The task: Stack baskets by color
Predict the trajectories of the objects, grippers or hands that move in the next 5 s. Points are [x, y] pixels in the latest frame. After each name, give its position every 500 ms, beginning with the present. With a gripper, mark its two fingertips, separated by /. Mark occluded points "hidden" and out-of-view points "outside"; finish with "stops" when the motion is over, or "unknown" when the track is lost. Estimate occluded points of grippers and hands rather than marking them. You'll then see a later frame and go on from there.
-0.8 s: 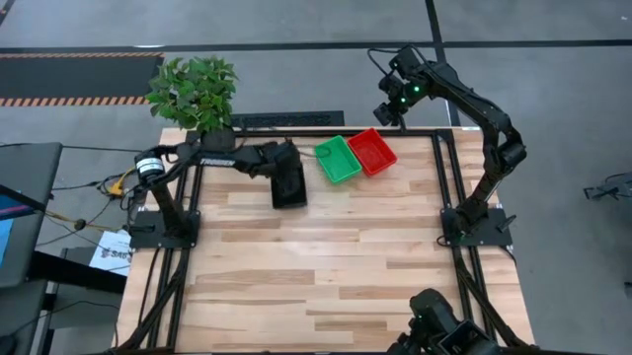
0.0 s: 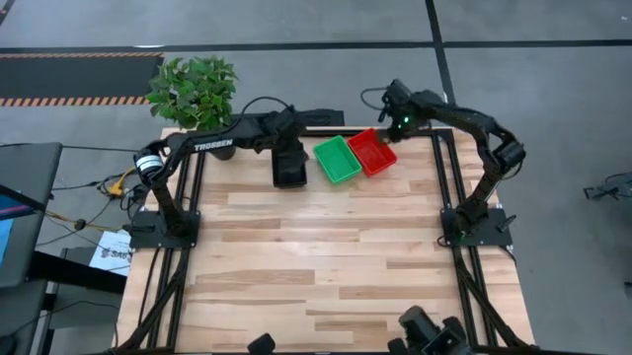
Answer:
green plastic basket stack: [337, 160] [322, 162] stops
red plastic basket stack: [371, 152] [356, 157] stops
robot's left gripper: [295, 141]/[295, 141] [299, 148]/[299, 148] [283, 123]/[283, 123] [213, 122]/[213, 122] [239, 174]/[239, 174] [236, 191]/[236, 191] [246, 194]/[246, 194] stops
robot's right gripper: [391, 139]/[398, 137] [374, 161]/[380, 159] [370, 138]/[375, 135] [413, 144]/[415, 136] [425, 170]/[425, 163] [410, 183]/[411, 177] [397, 192]/[398, 185] stops

